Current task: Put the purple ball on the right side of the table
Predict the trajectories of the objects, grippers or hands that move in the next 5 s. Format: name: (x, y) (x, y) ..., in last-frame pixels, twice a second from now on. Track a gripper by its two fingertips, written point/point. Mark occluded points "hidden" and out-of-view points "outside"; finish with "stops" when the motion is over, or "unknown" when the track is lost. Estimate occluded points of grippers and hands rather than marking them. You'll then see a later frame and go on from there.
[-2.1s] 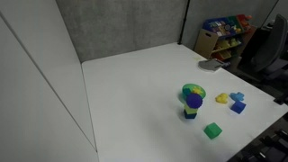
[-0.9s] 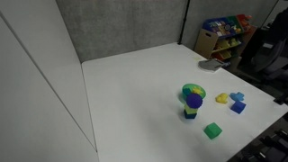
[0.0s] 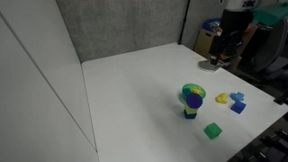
purple spiky ball: (194, 101) (194, 101) (194, 101) (194, 101) (194, 101) (194, 101) (194, 101) (193, 100) (198, 95) (208, 85) (215, 79)
gripper: (227, 56)/(214, 64) (221, 61)/(208, 68) (207, 67)/(195, 74) (201, 80)/(188, 86) (204, 87)/(187, 90) (206, 93)/(188, 93) (205, 99)/(188, 98) (201, 100)/(186, 99) (203, 95)/(190, 95) (214, 82)/(204, 86) (220, 74)/(214, 80)

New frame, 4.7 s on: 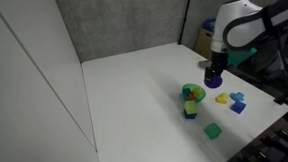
purple spiky ball: (213, 81) (216, 78) (215, 77) (219, 74) (221, 73) (222, 73) (224, 72) (223, 74) (223, 76) (221, 82) (220, 88)
gripper: (217, 78)/(209, 83) (220, 75)/(213, 81) (218, 73)/(213, 79) (221, 70)/(219, 76) (224, 70)/(226, 76) (225, 69)/(226, 75) (224, 69)/(226, 75) (223, 70)/(226, 75) (223, 73)/(226, 78) (223, 71)/(227, 79) (219, 65)/(222, 72)

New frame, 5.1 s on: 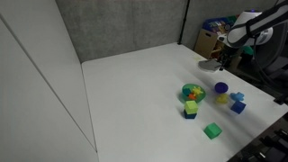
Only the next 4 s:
gripper: (218, 62)/(220, 70) (218, 55)/(217, 63) (225, 52)/(219, 57) (227, 53)/(221, 58) (226, 58)/(220, 62) (230, 56)/(222, 60) (244, 49)/(233, 54) (266, 43)/(254, 47) (271, 37)/(260, 39)

